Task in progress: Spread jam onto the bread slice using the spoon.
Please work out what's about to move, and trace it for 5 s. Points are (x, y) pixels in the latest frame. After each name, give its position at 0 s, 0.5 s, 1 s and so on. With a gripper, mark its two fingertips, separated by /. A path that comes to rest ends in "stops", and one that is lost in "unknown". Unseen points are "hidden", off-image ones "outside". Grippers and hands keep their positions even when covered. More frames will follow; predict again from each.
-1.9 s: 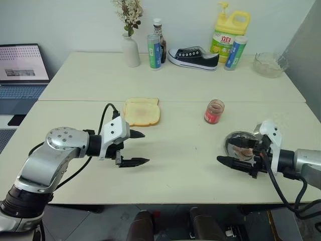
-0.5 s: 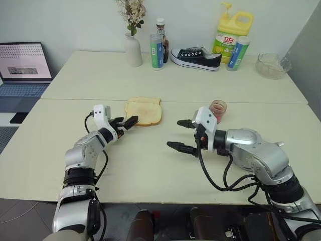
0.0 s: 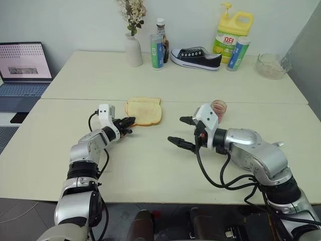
bread slice: (143, 113) (150, 114) (166, 151) (179, 156) (180, 155) (179, 155) stops
metal spoon: (258, 148) hidden (258, 148) (258, 148) (258, 148) (258, 148) (258, 148) (257, 139) (255, 129) (247, 106) (230, 95)
left gripper: (135, 118)/(133, 122) (143, 112)/(141, 114) (158, 142)/(155, 138) (174, 144)/(172, 140) (185, 147)/(182, 137) (194, 152)/(191, 134) (203, 158)/(199, 131) (201, 152)/(196, 126) (198, 145)/(192, 119) (192, 127)/(183, 103) (190, 120)/(178, 100)
right gripper: (168, 138)/(180, 119) (187, 147)/(197, 127) (201, 174)/(209, 149) (204, 177)/(213, 153) (223, 165)/(230, 150) (246, 151)/(251, 147) (269, 137)/(271, 143) (265, 127)/(267, 133) (262, 116)/(264, 121) (253, 92)/(255, 98) (235, 81)/(236, 87)

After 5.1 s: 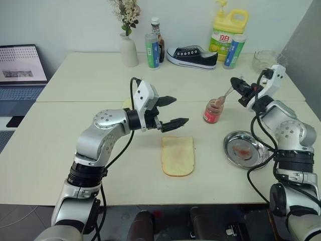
metal spoon: (227, 93) (223, 98) (221, 102) (222, 103) (225, 102) (228, 100) (232, 95) (231, 89) (202, 98) (179, 134) (184, 140)
left gripper: (189, 119)/(177, 99) (189, 121)/(177, 101) (189, 122)/(177, 101) (190, 122)/(178, 101) (190, 122)/(178, 101) (190, 122)/(179, 101) (191, 122)/(180, 100) (187, 126)/(178, 103) (165, 151)/(159, 128) (149, 173)/(144, 149) (153, 169)/(147, 146)
right gripper: (231, 79)/(233, 85) (223, 87)/(225, 93) (218, 94)/(220, 99) (220, 95)/(222, 100) (228, 91)/(230, 97) (236, 88)/(238, 94) (243, 84)/(244, 90) (242, 78)/(243, 84) (210, 80)/(212, 86) (181, 117)/(183, 123) (184, 124)/(187, 130)

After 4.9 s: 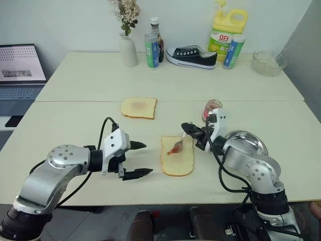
metal spoon: (181, 140) (194, 137) (181, 139) (181, 140) (194, 138) (181, 141) (180, 150) (193, 147) (187, 131) (188, 140) (190, 148)
left gripper: (153, 170)/(146, 146) (155, 167)/(149, 144) (156, 167)/(151, 143) (157, 167)/(152, 143) (157, 166)/(152, 142) (157, 168)/(152, 144) (157, 171)/(152, 147) (157, 170)/(153, 146) stops
right gripper: (182, 125)/(185, 131) (195, 122)/(198, 128) (182, 124)/(184, 130) (181, 126)/(184, 131) (195, 124)/(198, 130) (182, 126)/(185, 132) (180, 135)/(183, 141) (194, 133)/(197, 138) (189, 115)/(191, 121) (192, 128)/(195, 133) (196, 139)/(198, 144)

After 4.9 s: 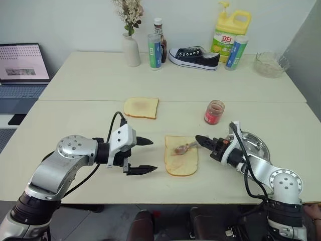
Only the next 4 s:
metal spoon: (190, 146) (191, 159) (196, 142) (199, 141) (247, 123) (264, 146) (261, 147) (257, 149) (254, 149)
left gripper: (157, 168)/(153, 143) (157, 169)/(153, 144) (158, 168)/(154, 144) (163, 163)/(159, 138) (201, 149)/(197, 123) (213, 160)/(212, 133) (210, 158)/(209, 132) (207, 157)/(206, 131) (199, 151)/(195, 127)
right gripper: (196, 137)/(198, 142) (195, 148)/(198, 153) (200, 132)/(203, 137) (205, 131)/(208, 136) (256, 113)/(258, 119) (272, 137)/(275, 143) (275, 137)/(278, 144) (277, 137)/(281, 144) (289, 137)/(292, 143)

